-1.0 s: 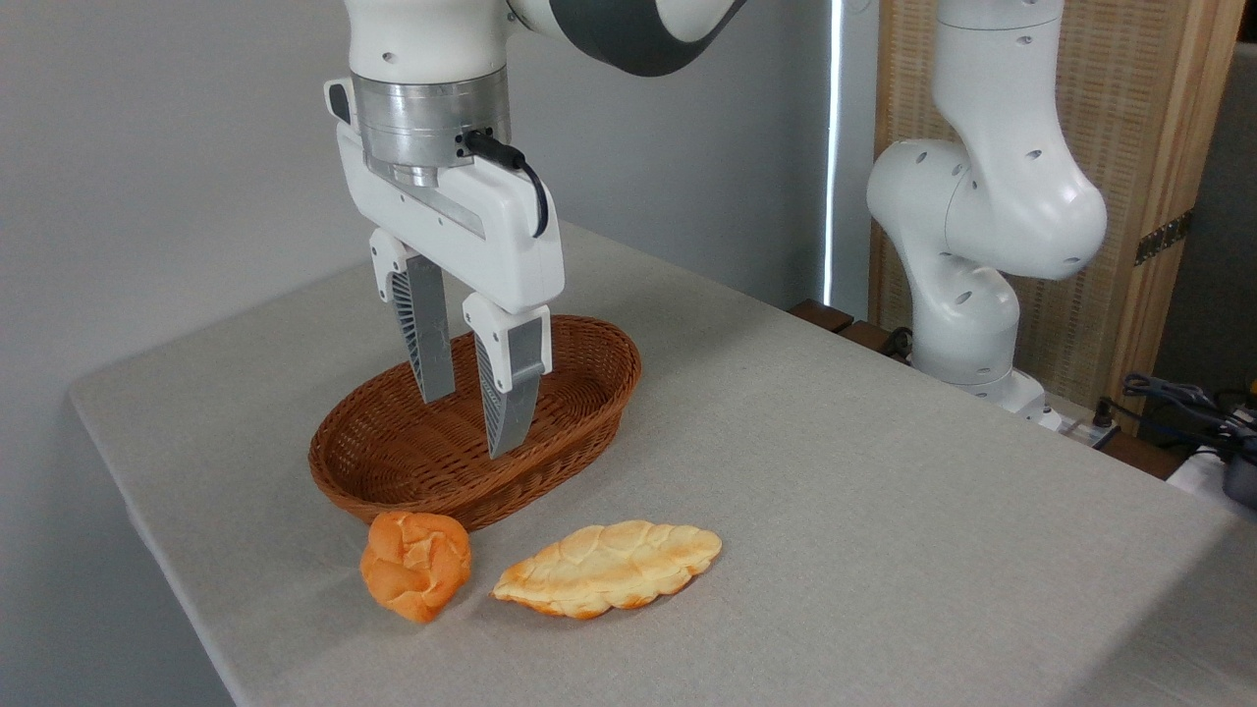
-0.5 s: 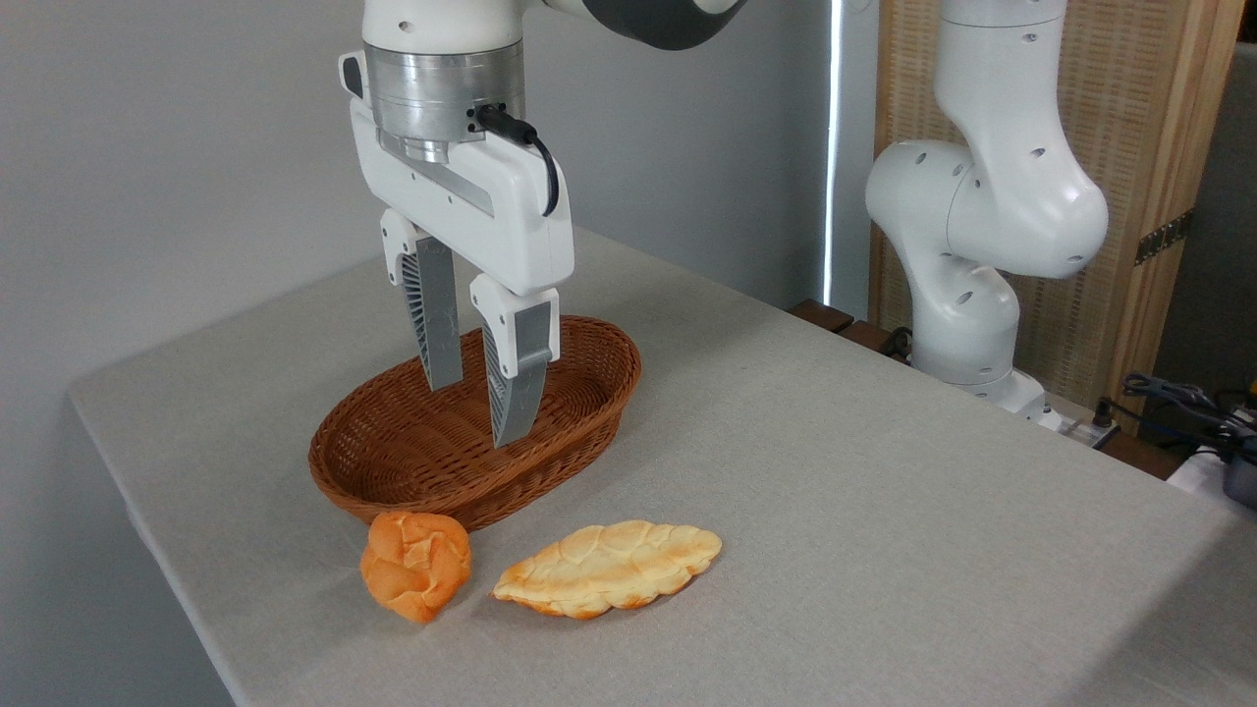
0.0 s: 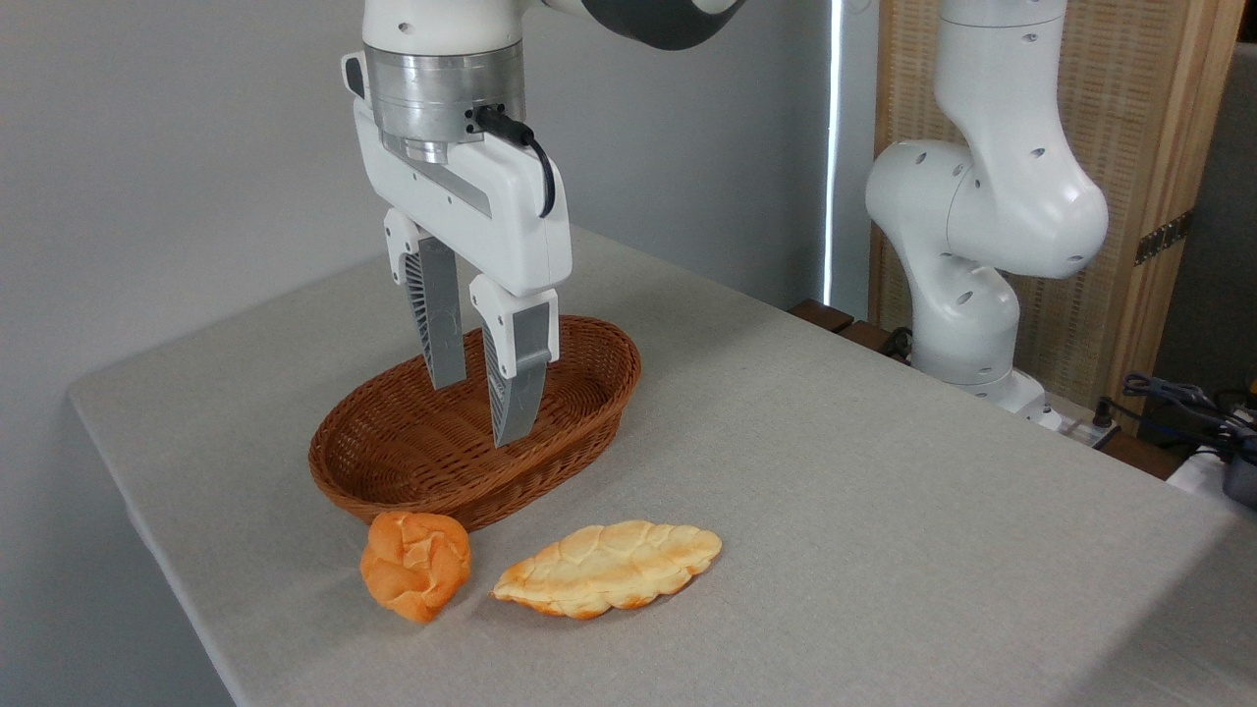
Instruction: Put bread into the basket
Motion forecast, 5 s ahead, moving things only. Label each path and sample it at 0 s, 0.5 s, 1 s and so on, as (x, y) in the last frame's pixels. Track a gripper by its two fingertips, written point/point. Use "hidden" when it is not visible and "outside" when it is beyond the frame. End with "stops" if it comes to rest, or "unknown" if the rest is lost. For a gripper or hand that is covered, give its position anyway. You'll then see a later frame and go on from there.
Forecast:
round orange bread roll: (416, 564) (416, 564) (416, 564) (416, 564) (415, 565) (415, 565) (410, 567) (409, 568) (409, 569) (404, 568) (356, 529)
robot gripper: (450, 385)/(509, 442) (448, 391)/(524, 442) (406, 460)/(516, 477) (384, 504)/(505, 505) (377, 533)/(491, 528) (369, 562)/(478, 551) (359, 573)/(466, 564) (357, 578)/(463, 571) (360, 581)/(464, 575) (361, 577)/(444, 574) (314, 531)/(384, 537)

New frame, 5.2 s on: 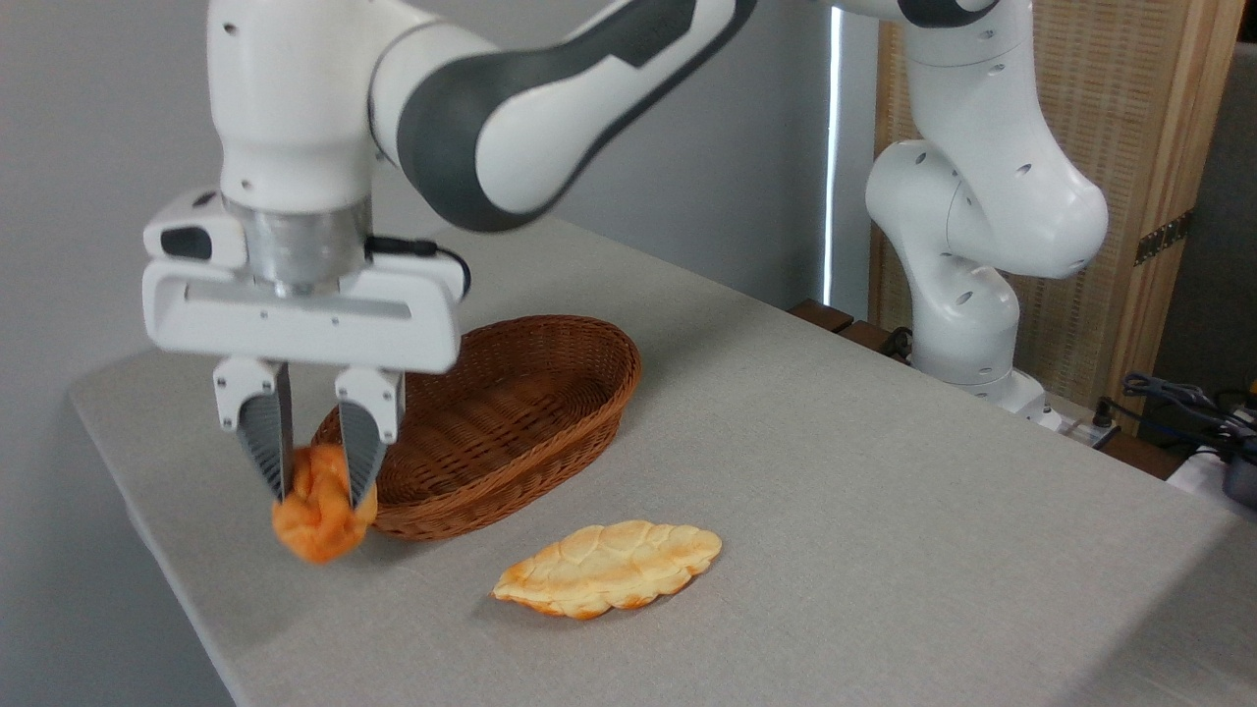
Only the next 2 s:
round orange bread roll: (326, 503) (386, 473) (446, 444) (468, 435) (481, 430)
robot gripper: (283, 503)/(353, 513) (333, 433)/(402, 452) (383, 363)/(450, 391) (411, 390)/(485, 428) (428, 407)/(507, 450)

